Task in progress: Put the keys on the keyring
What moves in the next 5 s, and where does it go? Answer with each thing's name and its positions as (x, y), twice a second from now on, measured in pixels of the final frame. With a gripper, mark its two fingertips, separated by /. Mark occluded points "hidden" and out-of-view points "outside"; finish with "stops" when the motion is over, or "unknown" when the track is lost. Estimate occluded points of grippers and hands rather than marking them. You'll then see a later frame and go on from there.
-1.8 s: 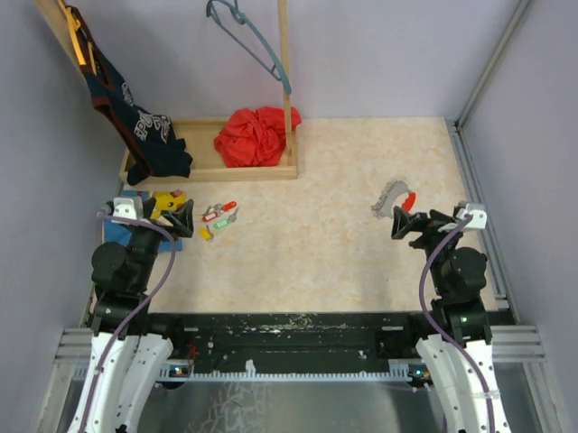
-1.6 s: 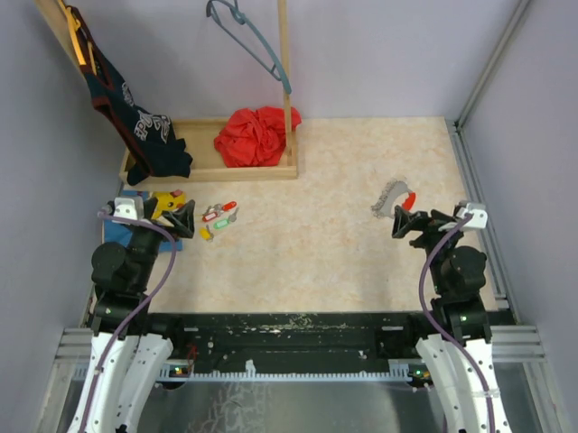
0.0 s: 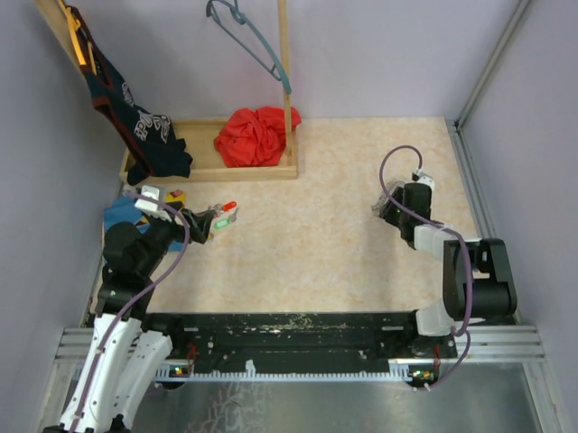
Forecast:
metal keyring with red handle: (394, 198) (393, 198) (384, 200) (352, 208) (312, 222) (309, 249) (309, 253) (309, 255) (309, 257) (309, 259) (307, 262)
robot's left gripper: (182, 203)/(212, 210) (185, 203)/(214, 211) (200, 206)/(225, 213) (225, 213)/(244, 217) (247, 232)/(264, 236) (244, 237)/(262, 239) (252, 246)/(271, 247) (259, 231)/(279, 232) (252, 234)/(272, 234) (256, 240)/(274, 239) (272, 235)/(284, 234)
robot's right gripper: (382, 209)/(389, 213) (380, 212)/(385, 215) (374, 213)/(374, 213) (339, 208)/(339, 208) (301, 227)/(301, 227) (314, 268)/(314, 268) (316, 262)/(326, 256) (322, 249)/(333, 244) (316, 246)/(326, 241) (316, 249)/(321, 245) (315, 251)/(320, 247)

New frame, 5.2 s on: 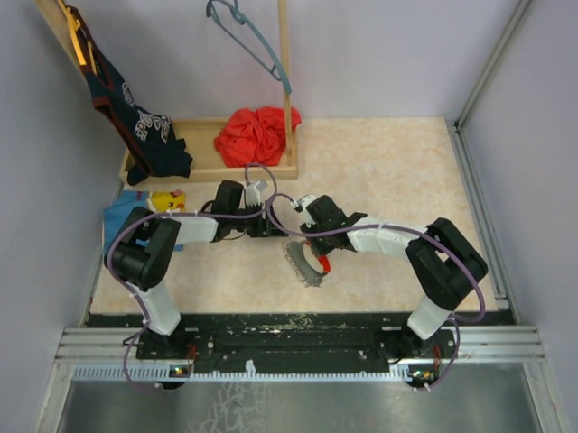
metal keyring with red handle: (307, 262) (306, 262) (306, 263) (306, 264) (301, 259) (293, 251) (288, 247) (284, 245) (285, 249) stops
robot's left gripper: (278, 234)/(288, 234) (287, 235)/(294, 235) (288, 239)/(292, 239) (290, 243)/(290, 243) (284, 233)/(284, 233) (282, 222)/(282, 222) (280, 222)/(280, 222) (284, 228)/(284, 228) (288, 234)/(288, 234) stops
robot's right gripper: (314, 250)/(319, 247) (313, 249)/(317, 246) (312, 249)/(317, 245) (311, 248)/(315, 245) (303, 241)/(310, 235) (299, 232)/(306, 225) (297, 236)/(302, 227) (293, 238)/(296, 229) (294, 238)/(297, 232) (291, 239)/(292, 236) (290, 238)/(291, 237)

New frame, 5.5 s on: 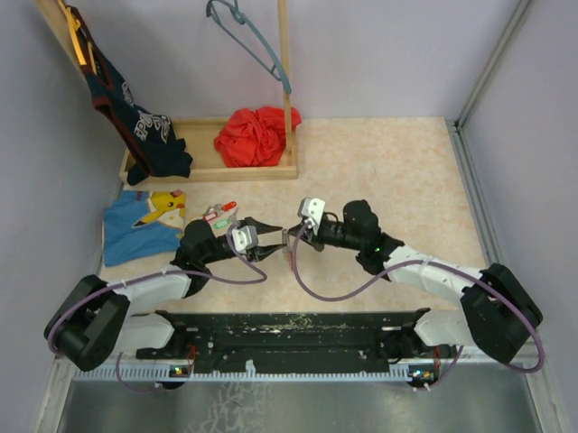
robot's left gripper: (283, 229)/(287, 244) (277, 223)/(284, 241) (287, 233)/(290, 243) (290, 231)/(292, 239) (292, 234)/(292, 234) (290, 234)/(290, 234) (290, 237)/(290, 237) (290, 239)/(290, 239) (288, 239)/(289, 243) stops
robot's right gripper: (288, 231)/(288, 230) (296, 228)/(296, 228) (297, 230)/(297, 230) (295, 232)/(295, 231) (294, 233)/(294, 232) (302, 237)/(304, 232) (298, 238)/(299, 233) (291, 237)/(292, 234) stops

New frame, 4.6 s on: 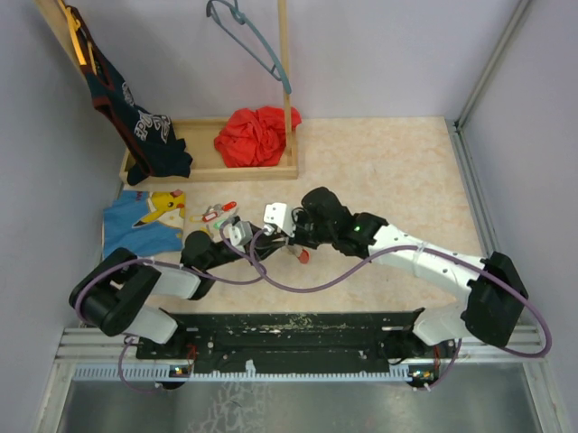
robot's right gripper: (291, 234)/(291, 233) (289, 235)/(289, 235) (287, 236)/(288, 235) (302, 235)/(304, 230) (291, 240)/(294, 234) (292, 241)/(294, 235) (290, 238)/(292, 232) (289, 239)/(291, 232) (287, 241)/(288, 236) stops

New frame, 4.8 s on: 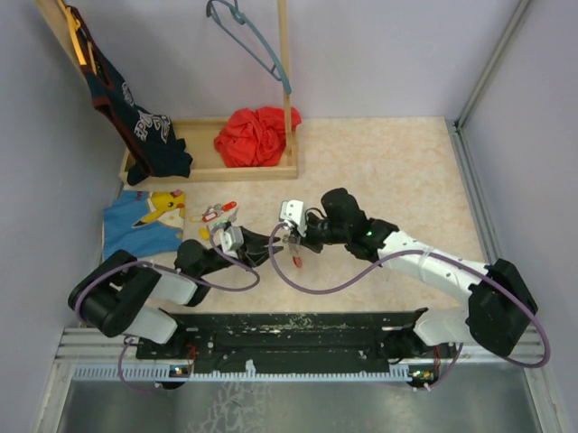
robot's left gripper: (280, 238)/(283, 245) (281, 234)/(283, 242) (284, 237)/(285, 241) (285, 238)/(285, 240) (285, 238)/(285, 238) (282, 239)/(282, 239) (281, 239)/(281, 239) (281, 240)/(281, 240) (281, 240)/(281, 240) (282, 241)/(282, 241) (270, 222)/(276, 234)

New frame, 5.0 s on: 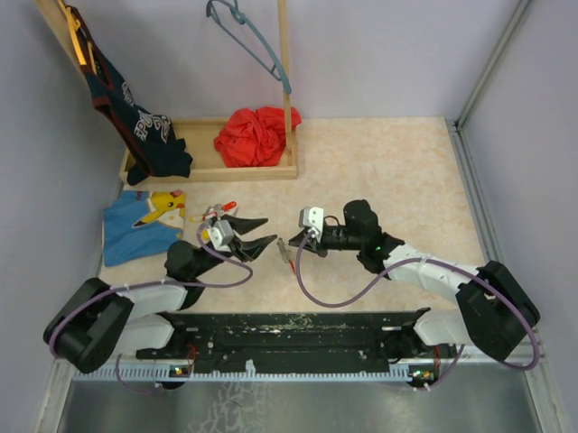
robot's left gripper: (267, 219)/(276, 233) (250, 205)/(272, 221) (215, 201)/(243, 201) (194, 230)/(217, 220) (199, 236)/(212, 230) (213, 239)/(215, 238) (235, 245)/(235, 245) (251, 233)/(251, 233) (259, 235)/(259, 235) (266, 228)/(266, 228) (265, 241)/(265, 241)

